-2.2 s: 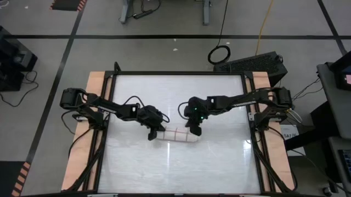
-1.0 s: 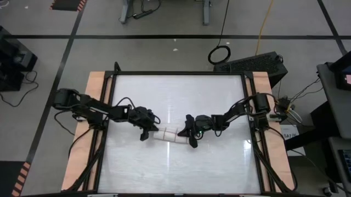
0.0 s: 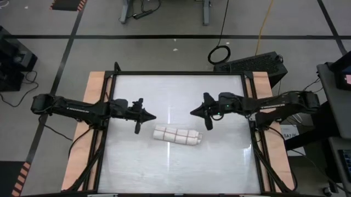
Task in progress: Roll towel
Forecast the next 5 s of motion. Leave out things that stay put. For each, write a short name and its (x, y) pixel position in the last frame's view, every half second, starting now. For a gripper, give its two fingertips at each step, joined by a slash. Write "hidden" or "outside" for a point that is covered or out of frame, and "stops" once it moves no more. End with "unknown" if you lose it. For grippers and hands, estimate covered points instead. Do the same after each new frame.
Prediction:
robot's left gripper: (157, 118)/(157, 118) (152, 117)/(152, 117) (149, 118)/(149, 118) (148, 119)/(148, 119) (146, 121)/(146, 121) (143, 120)/(143, 120) (140, 118)/(140, 118) stops
robot's right gripper: (190, 114)/(190, 114) (197, 117)/(197, 117) (207, 126)/(207, 126) (210, 125)/(210, 125) (213, 122)/(213, 122) (215, 123)/(215, 123) (219, 121)/(219, 121) (222, 120)/(222, 120) (221, 121)/(221, 121) (221, 120)/(221, 120) (220, 117)/(220, 117)

